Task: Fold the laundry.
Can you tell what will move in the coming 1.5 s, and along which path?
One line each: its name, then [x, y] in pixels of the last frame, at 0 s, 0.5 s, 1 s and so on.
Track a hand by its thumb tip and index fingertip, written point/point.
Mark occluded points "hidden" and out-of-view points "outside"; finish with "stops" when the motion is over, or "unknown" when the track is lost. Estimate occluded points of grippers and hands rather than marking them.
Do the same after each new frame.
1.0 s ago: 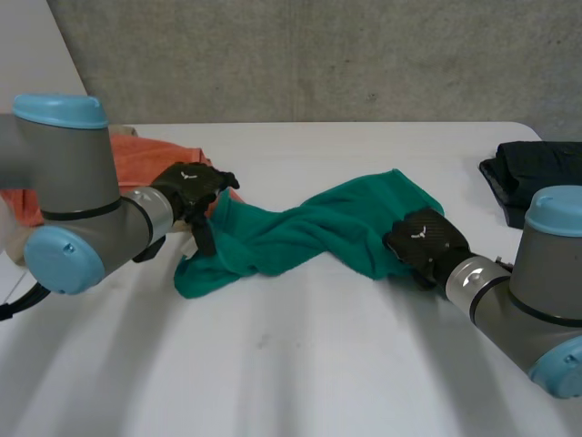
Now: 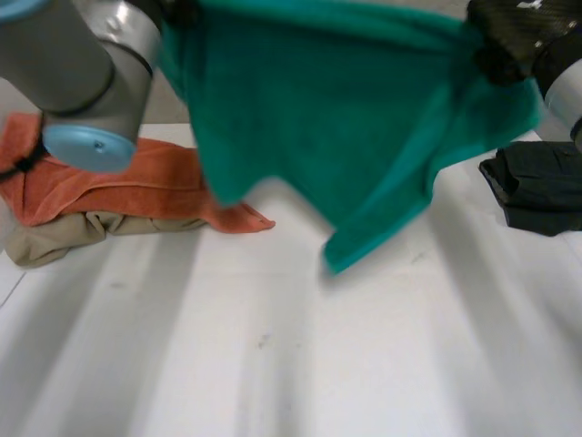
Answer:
green towel: [338, 111] [308, 185] [296, 213] [295, 210]
left robot hand: [185, 22]/[196, 9] [181, 180]/[194, 143] [177, 238]/[189, 196] [173, 229]/[184, 196]
right robot hand: [481, 63]/[470, 28] [443, 203]/[427, 178] [432, 256]/[414, 235] [438, 252]/[421, 229]

